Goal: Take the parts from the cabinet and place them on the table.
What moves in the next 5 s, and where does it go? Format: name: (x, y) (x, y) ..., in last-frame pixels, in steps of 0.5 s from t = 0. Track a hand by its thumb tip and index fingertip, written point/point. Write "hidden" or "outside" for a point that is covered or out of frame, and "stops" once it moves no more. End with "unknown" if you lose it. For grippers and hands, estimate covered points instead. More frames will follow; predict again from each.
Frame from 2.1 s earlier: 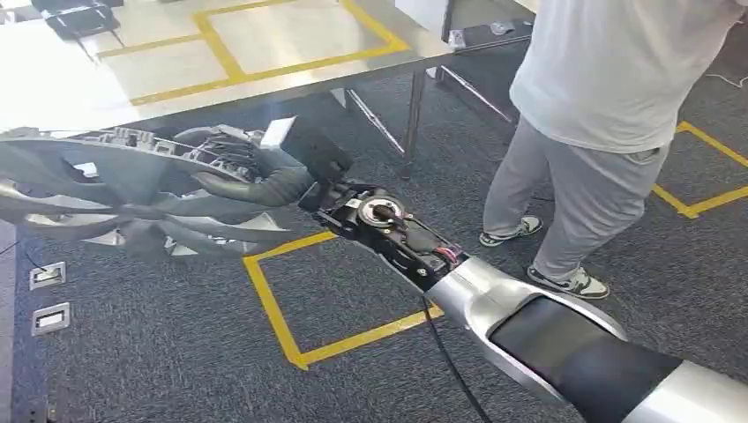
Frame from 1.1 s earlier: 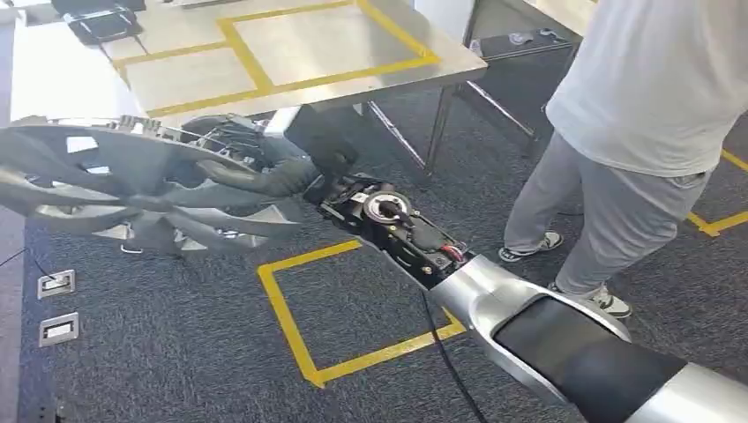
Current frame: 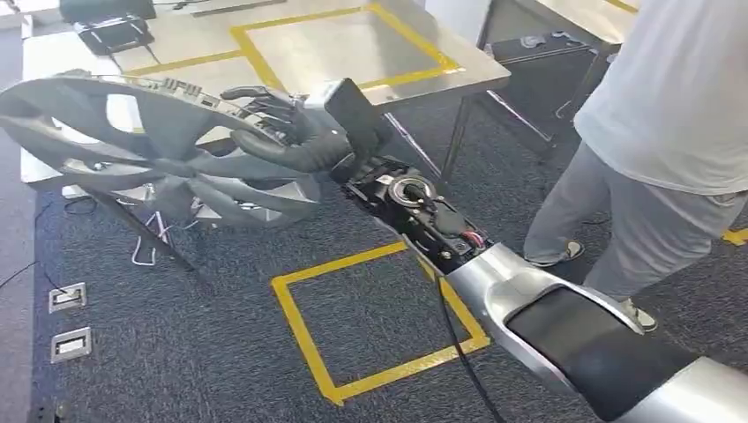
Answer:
silver wheel cover: (158, 150) (199, 130) (236, 112) (254, 104) (274, 103) (279, 109) (284, 116) (277, 109) (280, 101) (278, 96) (275, 93)
right robot hand: (233, 134)/(220, 95) (268, 111)/(263, 73) (296, 92)/(296, 56) (311, 86)/(313, 50) (328, 84)/(331, 49) (330, 93)/(333, 59) (331, 102)/(334, 69) (328, 97)/(330, 64) (328, 90)/(331, 56) (328, 86)/(330, 52) (327, 82)/(328, 48)
human hand on the right: outside outside outside outside outside outside outside outside (697, 161)/(695, 171) (708, 171)/(707, 181) (722, 183)/(721, 194)

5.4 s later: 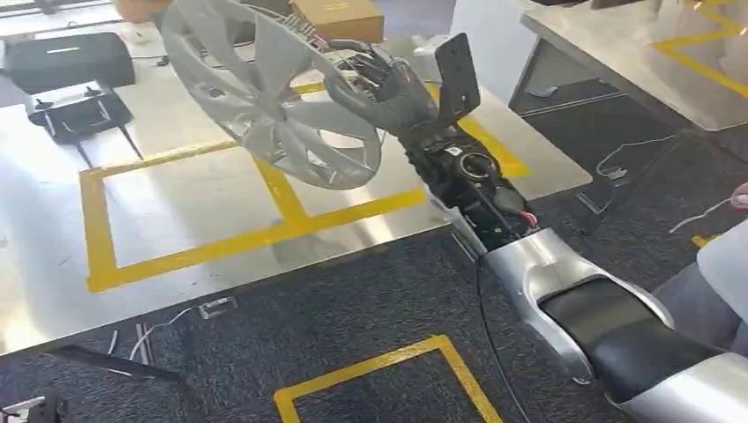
silver wheel cover: (272, 90) (273, 92) (271, 90) (312, 87) (352, 84) (383, 90) (401, 111) (418, 132) (396, 140) (392, 144) (369, 149)
right robot hand: (326, 79)/(327, 44) (334, 79)/(337, 46) (326, 81)/(328, 46) (351, 75)/(355, 38) (376, 70)/(381, 30) (392, 79)/(395, 40) (394, 110)/(388, 76) (395, 140)/(381, 112) (362, 155)/(344, 126) (356, 158)/(327, 122) (350, 174)/(329, 147)

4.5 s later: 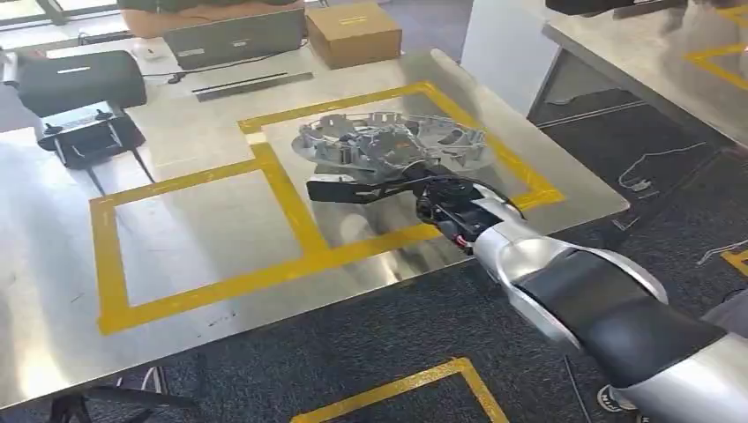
silver wheel cover: (392, 144) (369, 149) (352, 153) (366, 145) (362, 167) (362, 167) (362, 167) (362, 167) (362, 167) (358, 165) (353, 162)
right robot hand: (356, 158)/(327, 122) (350, 174)/(329, 147) (345, 186)/(331, 166) (361, 161)/(347, 133) (374, 161)/(356, 126) (377, 162)/(356, 125) (384, 156)/(355, 125) (393, 139)/(335, 121) (403, 118)/(304, 115) (405, 114)/(297, 113) (405, 115)/(296, 113)
left robot hand: (126, 410)/(72, 393) (128, 410)/(73, 393) (129, 410)/(74, 394) (126, 409)/(72, 393) (129, 402)/(72, 393) (115, 399)/(69, 394) (113, 404)/(69, 394) (111, 411)/(67, 396) (106, 413)/(62, 399) (103, 411)/(60, 395) (100, 407)/(58, 390)
human hand on the left: outside outside outside outside outside outside (174, 12)/(167, 22) (168, 21)/(159, 29) (159, 36)/(145, 40) stops

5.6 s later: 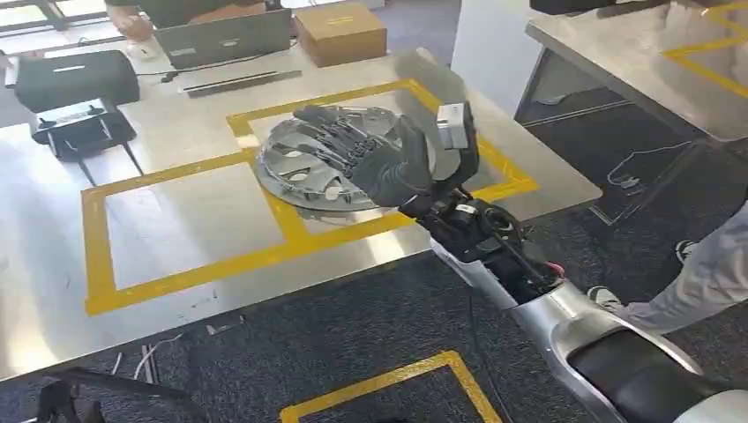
silver wheel cover: (346, 159) (337, 141) (337, 122) (343, 107) (341, 94) (330, 79) (310, 62) (307, 52) (304, 41) (292, 40) (276, 40)
right robot hand: (404, 117)/(294, 112) (410, 119)/(305, 114) (414, 120)/(313, 115) (417, 121)/(320, 115) (419, 121)/(325, 117) (421, 121)/(330, 118) (421, 120)/(332, 117) (421, 120)/(331, 116) (422, 119)/(331, 115) (426, 121)/(336, 117) (431, 124)/(343, 120)
human hand on the left: (151, 34)/(140, 40) (150, 25)/(139, 30) (158, 16)/(148, 21) outside outside outside outside outside outside outside outside

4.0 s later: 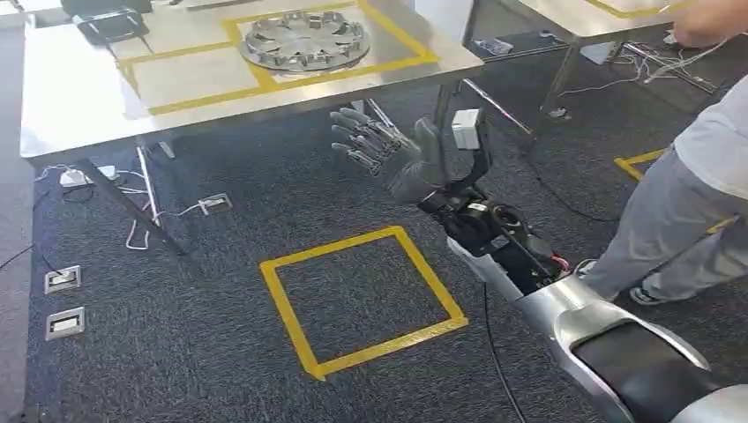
silver wheel cover: (304, 41) (292, 40) (276, 40) (237, 43) (179, 48) (143, 53) (83, 65) (53, 73) (24, 82) (0, 89) hidden
right robot hand: (422, 119)/(331, 115) (426, 121)/(336, 117) (431, 124)/(343, 120) (439, 128)/(354, 122) (449, 130)/(365, 123) (464, 127)/(377, 118) (469, 122)/(381, 114) (462, 121)/(375, 113) (456, 119)/(368, 111) (451, 119)/(364, 111) (450, 123)/(364, 115)
human hand on the right: (674, 33)/(680, 44) outside outside (675, 73)/(666, 86) (552, 102)/(543, 115) (542, 104)/(530, 115) (497, 103)/(487, 114) (453, 98)/(445, 110) (409, 94)/(402, 106) (368, 91)/(362, 103) (338, 93)/(334, 106)

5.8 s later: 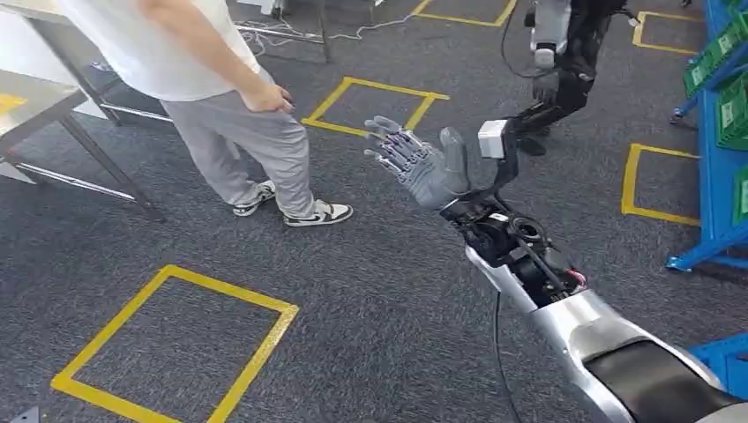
right robot hand: (448, 129)/(365, 123) (448, 131)/(365, 126) (448, 132)/(366, 127) (448, 131)/(365, 125) (453, 127)/(368, 120) (455, 128)/(367, 119) (463, 129)/(373, 120) (455, 129)/(369, 122) (460, 130)/(373, 123) stops
human hand on the right: (291, 98)/(289, 111) (276, 104)/(276, 118) (250, 113)/(252, 127) (224, 120)/(229, 134) (198, 128)/(201, 140) (160, 140)/(161, 151) (110, 143)/(102, 155) outside outside outside outside

